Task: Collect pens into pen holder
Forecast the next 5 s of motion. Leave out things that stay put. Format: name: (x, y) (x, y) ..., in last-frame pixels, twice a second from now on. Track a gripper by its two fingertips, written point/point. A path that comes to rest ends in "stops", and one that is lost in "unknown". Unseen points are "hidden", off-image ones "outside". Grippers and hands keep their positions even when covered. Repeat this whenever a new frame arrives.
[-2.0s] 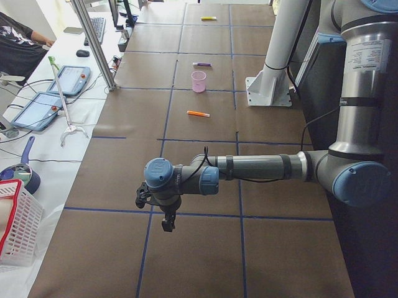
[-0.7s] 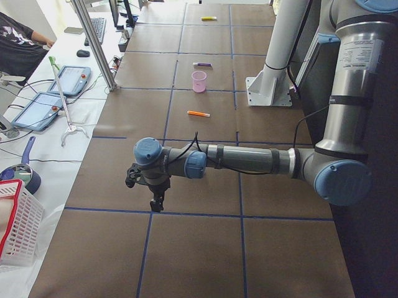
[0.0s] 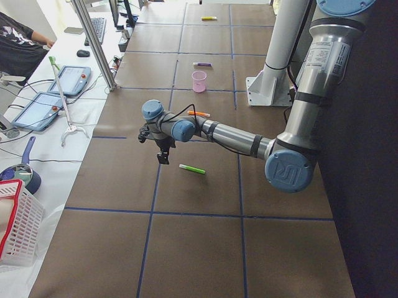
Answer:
robot's left gripper: (168, 163)/(174, 148) (176, 157)/(184, 143) (181, 166)/(189, 152) (179, 168)/(187, 154) (179, 170)/(186, 156) (179, 172)/(186, 158) (179, 175)/(186, 161) (178, 173)/(185, 159) (179, 173)/(187, 159) (181, 173)/(189, 161) (183, 172)/(188, 163)
robot's right gripper: (201, 7)/(200, 2) (201, 8)/(201, 3) (203, 12)/(202, 7) (207, 16)/(207, 11) (209, 19)/(209, 15) stops

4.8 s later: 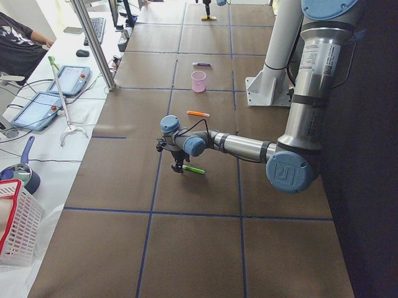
green pen: (192, 169) (192, 169) (186, 156) (177, 136) (168, 115) (171, 92) (177, 79) (184, 73) (191, 67) (194, 69) (196, 73)
robot's left gripper: (182, 173)/(188, 162) (185, 170)/(186, 167) (185, 167)/(186, 164) (176, 151)/(178, 149) (161, 114)/(163, 112) (162, 87)/(164, 85) (179, 72)/(180, 70) (193, 62)/(194, 60) (184, 60)/(185, 58) (181, 64)/(183, 62) (187, 69)/(188, 67)

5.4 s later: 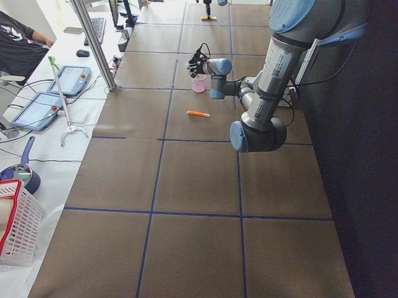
yellow pen: (209, 18) (209, 18) (209, 18) (209, 18) (209, 18) (209, 18) (209, 18) (209, 18) (208, 18) (202, 15) (194, 14)
robot's left gripper: (188, 69)/(189, 67) (188, 72)/(193, 62) (181, 75)/(189, 63) (170, 86)/(177, 74) (169, 99)/(175, 85) (172, 110)/(178, 98) (173, 111)/(179, 99) (173, 109)/(179, 96) (173, 110)/(179, 97) (178, 112)/(183, 99) (186, 113)/(193, 102)
robot's right gripper: (209, 22)/(208, 17) (209, 22)/(208, 17) (209, 22)/(208, 17) (209, 22)/(208, 17) (210, 22)/(209, 17) (210, 22)/(209, 18) (210, 22)/(210, 19) (210, 22)/(210, 20) (210, 21)/(210, 20) (204, 20)/(204, 19) (195, 15)/(195, 14)

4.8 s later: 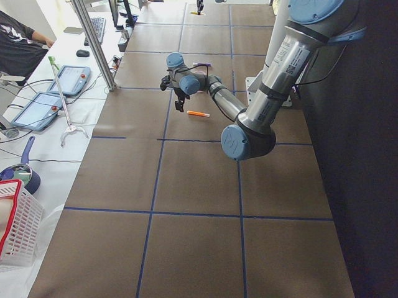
yellow pen: (198, 14) (189, 15) (179, 15) (176, 22) (177, 33) (181, 46) (185, 55) hidden hidden hidden hidden
robot's left gripper: (182, 112)/(188, 100) (189, 115)/(196, 105) (194, 118)/(200, 108) (196, 119)/(203, 109) stops
robot's right gripper: (200, 18)/(199, 17) (192, 13)/(191, 13) (181, 19)/(181, 18) (176, 25)/(176, 25) (178, 37)/(178, 37) (182, 51)/(182, 50) (188, 61)/(188, 60) (196, 70)/(195, 69) (197, 73)/(196, 72) (196, 73)/(194, 70) (194, 69)/(191, 63)

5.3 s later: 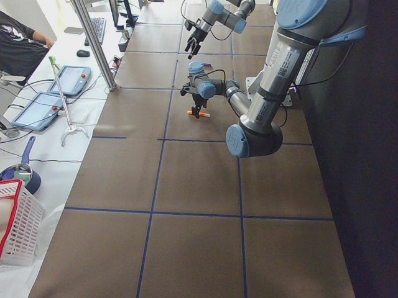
orange pen: (198, 114) (198, 114) (198, 114) (198, 114) (198, 114) (195, 110) (192, 107) (188, 103) (183, 97) (179, 90) (181, 81)
robot's left gripper: (198, 118)/(205, 109) (198, 119)/(204, 109) (198, 120)/(204, 111) (199, 119)/(203, 113) (199, 117)/(202, 113) (198, 115)/(199, 113) (195, 112)/(196, 110) (188, 105)/(190, 104) (184, 99)/(185, 97) (179, 93)/(180, 91) (176, 78)/(177, 76)
robot's right gripper: (189, 61)/(186, 54) (189, 56)/(188, 48) (193, 62)/(192, 54) (193, 62)/(193, 54) (193, 62)/(193, 54) (193, 62)/(192, 54) (193, 63)/(193, 55) (196, 67)/(196, 59) (199, 69)/(199, 61) stops

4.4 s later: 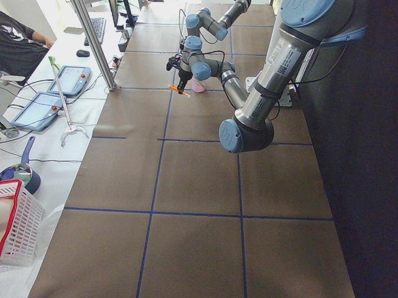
orange pen: (179, 91) (181, 83) (183, 74) (185, 65) (190, 69) (195, 73) (197, 77) (199, 80) stops
robot's left gripper: (180, 94)/(181, 92) (176, 81)/(177, 79) (175, 67)/(176, 65) (184, 67)/(185, 64) (193, 75)/(193, 73) (196, 76)/(197, 74) (196, 76)/(199, 69) (192, 76)/(198, 64) (176, 83)/(181, 71) (165, 101)/(170, 88) (160, 108)/(165, 93)

